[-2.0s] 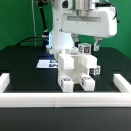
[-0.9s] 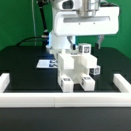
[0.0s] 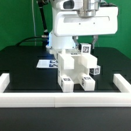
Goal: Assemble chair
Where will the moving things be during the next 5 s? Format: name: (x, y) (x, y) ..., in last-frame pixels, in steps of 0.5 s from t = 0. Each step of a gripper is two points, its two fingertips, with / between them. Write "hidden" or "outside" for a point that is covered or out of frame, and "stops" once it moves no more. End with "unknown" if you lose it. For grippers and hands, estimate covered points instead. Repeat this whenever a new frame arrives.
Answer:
gripper: (81, 49)/(89, 49) (81, 49)/(89, 49) (81, 49)/(90, 49) (82, 49)/(90, 50) (79, 48)/(94, 50) (77, 49)/(97, 49) (77, 49)/(96, 48) (77, 50)/(93, 48) (77, 50)/(90, 48) (80, 49)/(87, 49) (80, 49)/(88, 49)

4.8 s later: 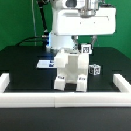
gripper: (80, 49)/(88, 49) (80, 49)/(89, 49) (80, 49)/(89, 49) (81, 48)/(89, 49) (79, 48)/(92, 50) (79, 43)/(97, 45) (86, 37)/(105, 37) (91, 35)/(108, 35) (96, 37)/(113, 37) (100, 39)/(115, 40) (102, 44)/(117, 46)

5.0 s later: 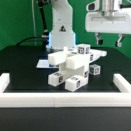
white toy chair: (74, 68) (74, 68) (73, 68) (70, 69) (67, 70) (64, 71) (62, 72) stops
white tagged cube nut: (84, 50) (84, 50) (82, 50) (80, 51) (77, 52) (75, 52) (73, 53) stops
gripper: (102, 44)/(117, 46) (100, 51)/(115, 53) (96, 52)/(111, 55) (91, 52)/(107, 55) (85, 53)/(102, 56) (82, 53)/(98, 56) (81, 54)/(98, 56) (84, 54)/(101, 56) (88, 60)/(105, 63) (87, 63)/(103, 67) (88, 64)/(103, 69)

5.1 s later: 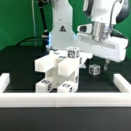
white tagged cube nut: (95, 70) (95, 70) (95, 70) (95, 70) (95, 70) (95, 70) (94, 69) (96, 62) (96, 53) (92, 48) (91, 47)
gripper: (88, 65)/(103, 69) (91, 66)/(106, 70) (89, 66)/(104, 70) (87, 65)/(101, 70) (87, 66)/(101, 71) (89, 68)/(101, 73) (92, 69)/(98, 71) (94, 65)/(100, 67) (96, 52)/(103, 53) (90, 48)/(97, 49) (87, 48)/(95, 48)

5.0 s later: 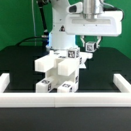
white tagged cube nut: (91, 47) (79, 44) (75, 45) (67, 42) (61, 41) (53, 40) (52, 40) (51, 41) (51, 41) (52, 45) (52, 46)
gripper: (87, 48)/(95, 48) (75, 45)/(83, 45) (72, 46)/(80, 46) (62, 42)/(71, 43) (59, 42)/(68, 42) (47, 40)/(56, 40) (46, 40)/(55, 41) (46, 41)/(55, 41) (45, 42)/(55, 42) (46, 45)/(55, 46) (46, 46)/(56, 47)

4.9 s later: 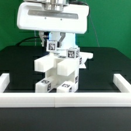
white tagged cube nut: (73, 53) (70, 54) stops
white tagged cube nut: (52, 46) (51, 47) (50, 47) (50, 49) (50, 49) stops
gripper: (46, 46)/(56, 47) (46, 47)/(55, 48) (45, 47)/(54, 48) (45, 49)/(54, 50) (44, 49)/(54, 50) (44, 49)/(54, 50) (45, 49)/(54, 50) (45, 49)/(54, 51) (46, 49)/(53, 50) (48, 50)/(52, 51) (43, 49)/(57, 52)

